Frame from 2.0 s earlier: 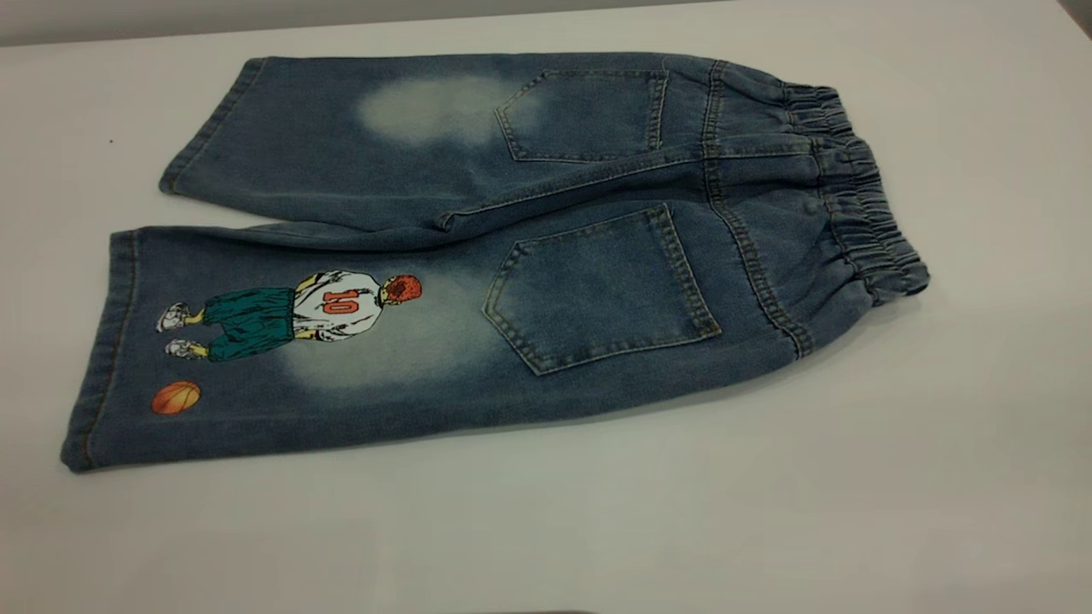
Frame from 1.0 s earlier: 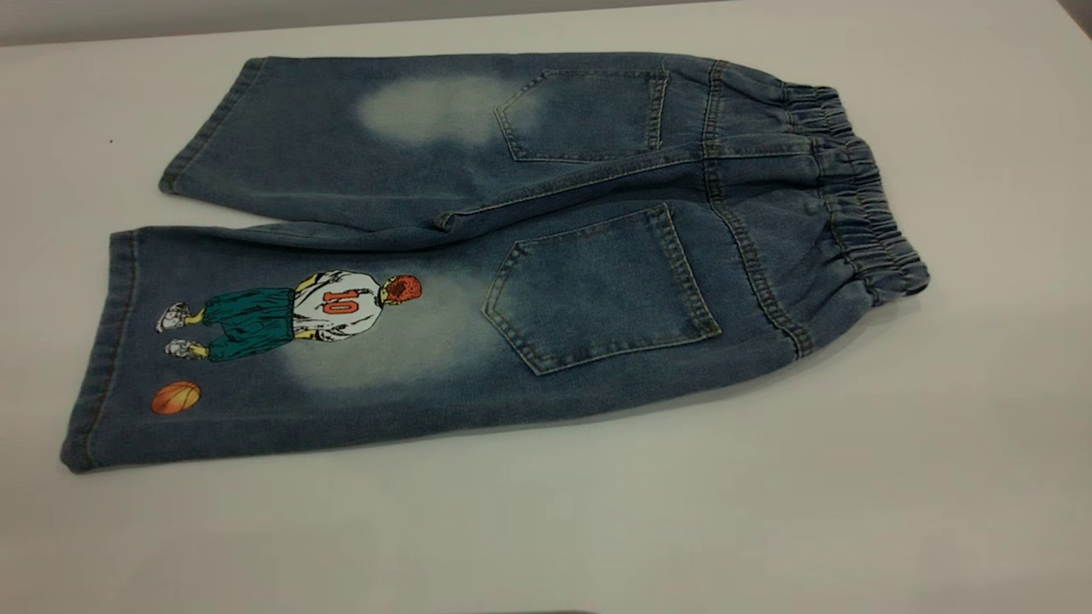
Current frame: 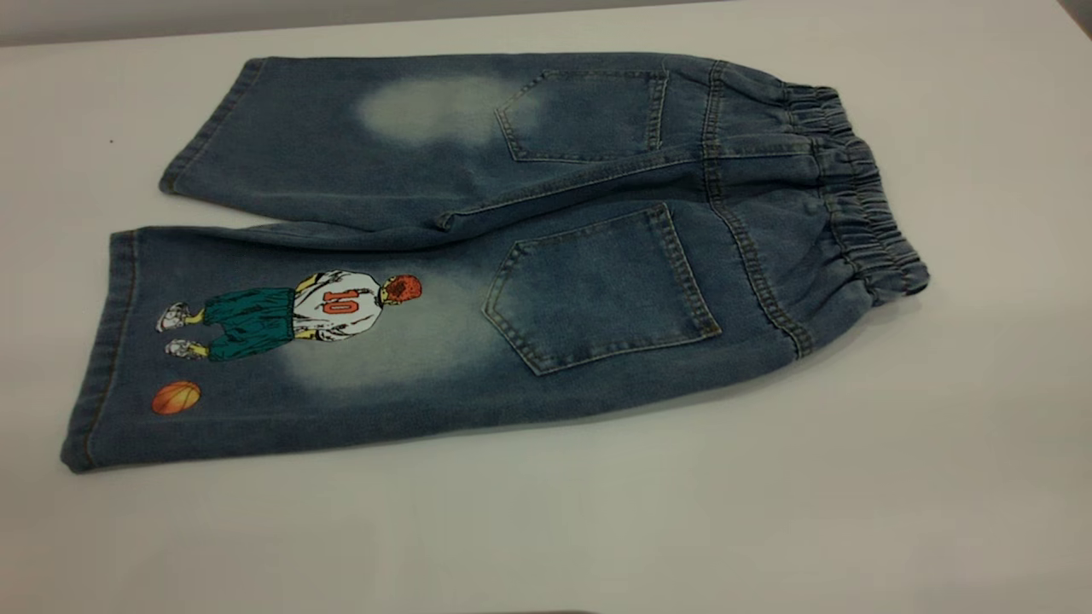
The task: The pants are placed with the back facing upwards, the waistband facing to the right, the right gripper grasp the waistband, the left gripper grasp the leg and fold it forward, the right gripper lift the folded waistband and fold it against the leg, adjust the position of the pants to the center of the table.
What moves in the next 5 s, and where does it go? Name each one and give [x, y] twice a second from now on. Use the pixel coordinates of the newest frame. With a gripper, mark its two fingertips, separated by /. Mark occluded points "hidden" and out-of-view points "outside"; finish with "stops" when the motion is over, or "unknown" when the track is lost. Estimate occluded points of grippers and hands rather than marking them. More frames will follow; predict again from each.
robot's left gripper: outside outside outside outside/[21, 175] outside/[24, 169] outside/[24, 169] outside/[23, 166] outside/[38, 233] outside/[71, 426] [11, 453]/[84, 445] [23, 451]/[72, 446]
robot's right gripper: outside outside outside [931, 201]/[1009, 250] [865, 266]/[932, 307] [834, 275]/[897, 311] [843, 279]/[885, 303] [844, 282]/[848, 284] [839, 285]/[843, 286] stops

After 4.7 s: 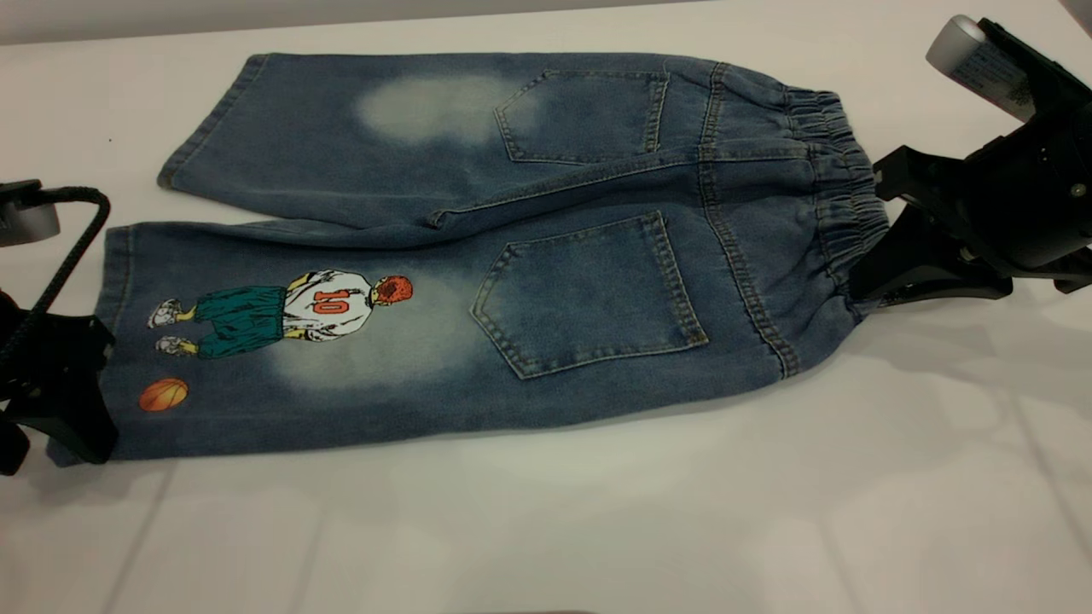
blue denim pants: [478, 249] [468, 236] [458, 222] [447, 209] [447, 167] [509, 152] [555, 142] [567, 125] [584, 133] [600, 142] [606, 145]
robot's left gripper: [11, 453]/[84, 445] [36, 449]/[59, 446] [35, 394]/[38, 393] outside outside outside outside outside outside [236, 64]/[294, 76] [278, 73]/[335, 81]
robot's right gripper: [839, 288]/[842, 290] [830, 283]/[833, 286] [824, 254]/[828, 256] [886, 45]/[889, 47] [917, 94]/[922, 96] [937, 100]/[942, 102] [909, 85]/[914, 86] [913, 82]/[925, 82] [897, 81]/[982, 90] [880, 72]/[953, 96] [818, 50]/[879, 79]

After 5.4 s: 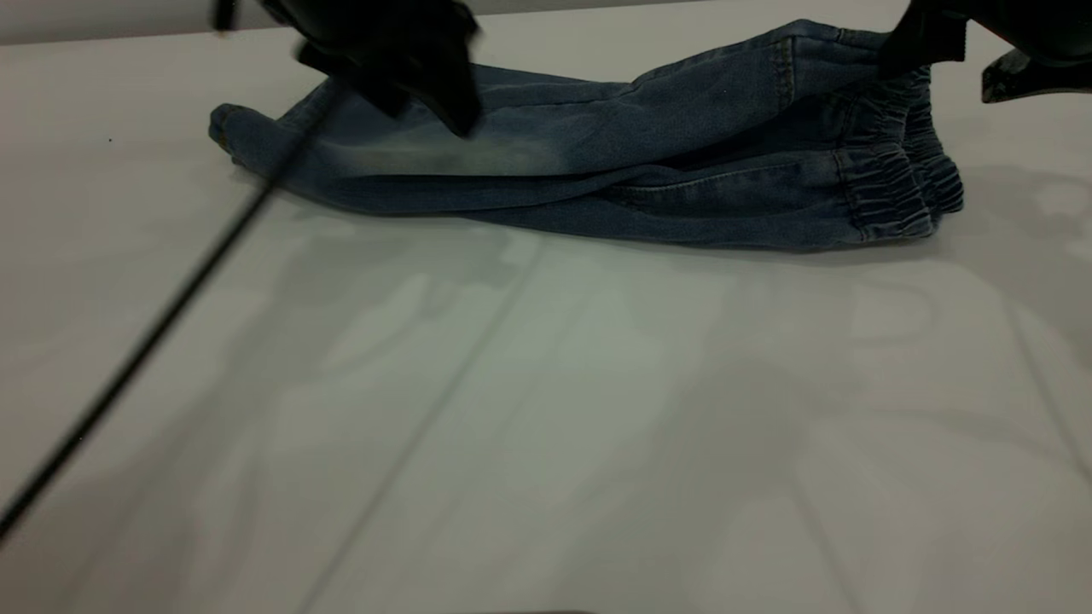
blue denim pants: [606, 145] [606, 143] [606, 140] [604, 138] [593, 136] [580, 130] [562, 116] [570, 112] [586, 113] [575, 113] [572, 121]
robot's left gripper: [416, 98]/[472, 112] [493, 106]/[543, 131] [495, 102]/[544, 127] [507, 112]/[555, 137] [507, 113]/[555, 137] [492, 104]/[541, 125] [452, 145]/[500, 160] [542, 171]/[590, 191] [481, 80]/[527, 99] [362, 139]/[407, 153] [417, 170]/[462, 183]
robot's right gripper: [875, 73]/[945, 94] [888, 76]/[960, 97] [915, 118]/[991, 136] [882, 200]/[954, 221] [839, 202]/[903, 222] [860, 200]/[867, 202] [807, 26]/[813, 30] outside outside outside outside

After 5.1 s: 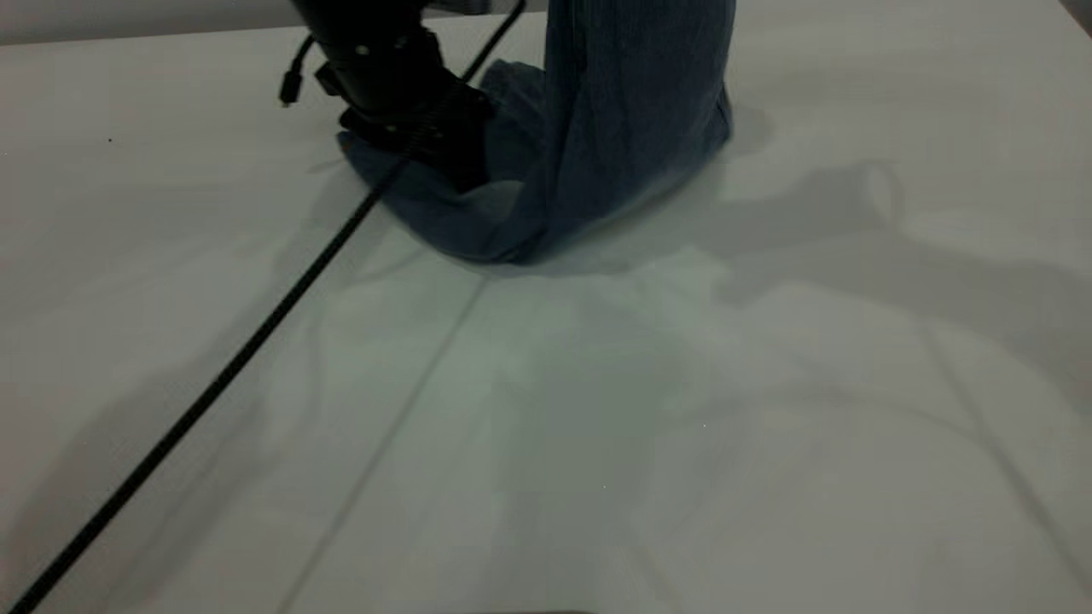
blue denim pants: [572, 123] [573, 140] [559, 159] [542, 170] [538, 169] [535, 168] [574, 170] [590, 169] stops
robot's left gripper: [434, 172]/[478, 186] [378, 100]/[425, 118] outside outside [409, 8]/[447, 33] [502, 175]/[510, 213] [584, 211]/[628, 238] [565, 68]/[614, 99] outside outside outside
robot's right gripper: outside outside [535, 7]/[541, 9] [422, 39]/[468, 56] outside/[683, 14] outside outside outside outside outside outside

